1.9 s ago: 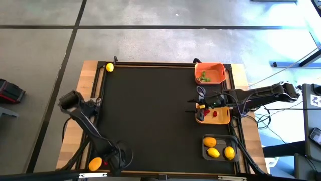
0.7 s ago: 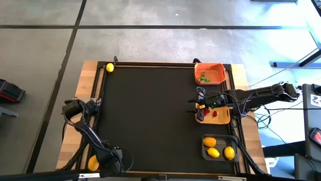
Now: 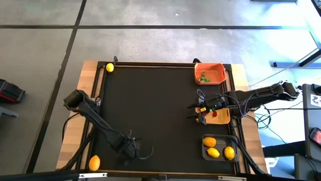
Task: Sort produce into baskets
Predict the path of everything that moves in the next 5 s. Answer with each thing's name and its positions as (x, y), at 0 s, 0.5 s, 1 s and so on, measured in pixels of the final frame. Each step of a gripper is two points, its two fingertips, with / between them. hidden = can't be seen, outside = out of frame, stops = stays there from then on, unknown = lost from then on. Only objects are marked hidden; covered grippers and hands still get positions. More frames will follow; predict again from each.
red strawberry: hidden hidden hidden (169, 123) (175, 122) (176, 122) (177, 121) (176, 122) (178, 123) hidden (158, 113)
left gripper: (124, 153)/(120, 156) (142, 137)/(139, 140) (159, 126)/(157, 130) (170, 121)/(168, 125) (175, 120)/(174, 124) (175, 120)/(175, 125) (176, 119)/(176, 124) (176, 118)/(174, 126) (171, 117)/(169, 126) (163, 114)/(161, 122) (158, 110)/(155, 119)
right gripper: (187, 108)/(186, 118) (186, 113)/(185, 123) (185, 117)/(184, 127) (185, 118)/(184, 128) (184, 117)/(183, 129) (179, 117)/(178, 128) (177, 120)/(177, 125) (179, 120)/(178, 123) (184, 117)/(183, 121) (186, 118)/(185, 125) (186, 116)/(184, 128)

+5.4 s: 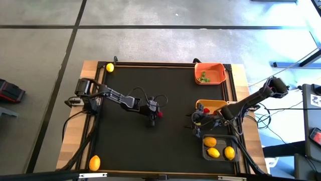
red strawberry: (160, 115) (160, 114) (161, 114) (161, 115) (165, 115) (170, 117) (171, 118) (171, 118) (173, 116) (189, 115) (199, 114)
left gripper: (160, 110)/(157, 120) (161, 111)/(159, 118) (161, 112)/(159, 117) (161, 113)/(160, 117) (165, 113)/(163, 117) (169, 115)/(168, 120) (170, 116)/(169, 120) (170, 116)/(169, 121) (169, 114)/(167, 123) (164, 114)/(162, 122) (163, 114)/(162, 121)
right gripper: (185, 116)/(184, 127) (185, 116)/(183, 127) (185, 116)/(183, 127) (185, 116)/(183, 128) (183, 116)/(181, 127) (177, 113)/(174, 125) (174, 115)/(171, 123) (172, 117)/(170, 121) (174, 115)/(172, 120) (189, 114)/(188, 118) (199, 112)/(198, 116)

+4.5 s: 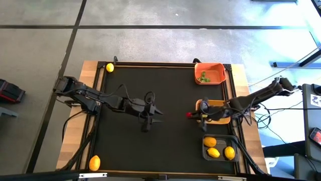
red strawberry: (189, 115) (199, 114) (202, 114) (200, 116) hidden hidden hidden hidden hidden hidden hidden
left gripper: (164, 114)/(162, 122) (163, 114)/(162, 121) (163, 113)/(162, 121) (160, 108)/(159, 115) (147, 91)/(147, 99) (133, 77)/(134, 85) (116, 67)/(121, 76) (108, 63)/(115, 73) (106, 63)/(113, 72) stops
right gripper: (189, 114)/(188, 118) (199, 112)/(198, 116) (203, 111)/(202, 117) (200, 109)/(199, 117) (191, 107)/(188, 115) (187, 109)/(184, 117) stops

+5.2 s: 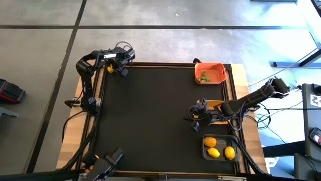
yellow lemon: (111, 68) (118, 69) hidden hidden (167, 99) (170, 108) (174, 116) (173, 119) (173, 121) (179, 127) (190, 136)
left gripper: (109, 65)/(114, 71) (118, 67)/(123, 73) (133, 73)/(137, 79) (148, 84)/(149, 92) (168, 96)/(167, 103) (171, 104)/(169, 111) (175, 112)/(172, 120) (174, 115)/(171, 123) (174, 116)/(171, 125) (173, 115)/(169, 125) (169, 113)/(167, 122)
right gripper: (186, 111)/(183, 119) (187, 111)/(183, 120) (187, 111)/(184, 122) (188, 110)/(185, 123) (188, 110)/(184, 124) (184, 108)/(181, 124) (180, 107)/(177, 124) (172, 112)/(172, 127) (172, 116)/(173, 127) (178, 122)/(179, 132) (193, 132)/(194, 142)

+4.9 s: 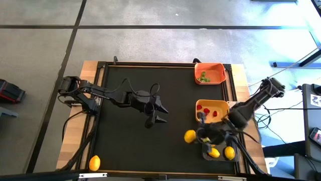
yellow lemon: (190, 136) hidden hidden hidden hidden hidden (221, 143) stops
left gripper: (169, 113)/(167, 122) (169, 113)/(167, 122) (169, 113)/(167, 122) (169, 113)/(167, 122) (168, 113)/(167, 122) (159, 122)/(155, 131) (137, 134)/(131, 141) (119, 140)/(111, 147) (112, 148)/(103, 153) (104, 155)/(94, 159) (98, 162)/(88, 165)
right gripper: (190, 132)/(191, 141) (204, 135)/(207, 145) (219, 139)/(222, 148) (219, 139)/(222, 148) (218, 137)/(224, 149) (216, 139)/(222, 152) (213, 138)/(220, 151) stops

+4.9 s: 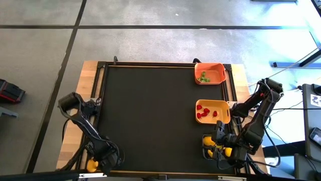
orange-yellow lemon: (92, 164) (92, 165) (97, 162) (126, 147) (150, 135) (164, 128) (169, 126) (171, 127) (174, 128) (183, 132) (196, 139)
left gripper: (98, 161)/(88, 164) (97, 162)/(88, 165) (102, 160)/(93, 164) (129, 144)/(122, 150) (151, 131)/(146, 139) (163, 123)/(161, 133) (168, 121)/(166, 131) (170, 122)/(169, 132) (173, 122)/(171, 133) (171, 122)/(170, 133) (168, 122)/(167, 133)
right gripper: (213, 138)/(219, 152) (213, 138)/(219, 152) (213, 138)/(219, 152) (212, 138)/(218, 153) (200, 131)/(201, 148) (187, 124)/(183, 141) (182, 123)/(178, 138) (180, 123)/(175, 137) (177, 124)/(173, 137) (184, 128)/(181, 140) (197, 134)/(195, 145)

